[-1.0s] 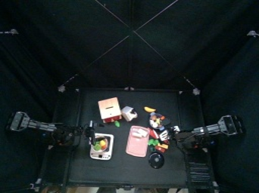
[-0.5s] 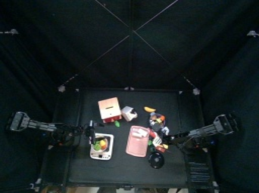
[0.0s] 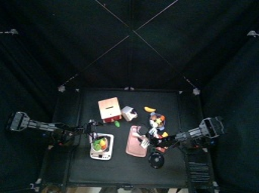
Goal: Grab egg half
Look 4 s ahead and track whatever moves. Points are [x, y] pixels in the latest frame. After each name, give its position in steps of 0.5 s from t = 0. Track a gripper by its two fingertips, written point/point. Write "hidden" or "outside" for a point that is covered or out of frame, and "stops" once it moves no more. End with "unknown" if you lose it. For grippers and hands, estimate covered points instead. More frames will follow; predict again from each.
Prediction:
robot's right gripper: [138, 138]/[143, 130] [148, 128]/[156, 123] [150, 127]/[159, 125] [151, 126]/[159, 124] [152, 126]/[158, 124] [150, 125]/[157, 124] [150, 124]/[157, 122] [150, 124]/[157, 122] [148, 124]/[155, 122]

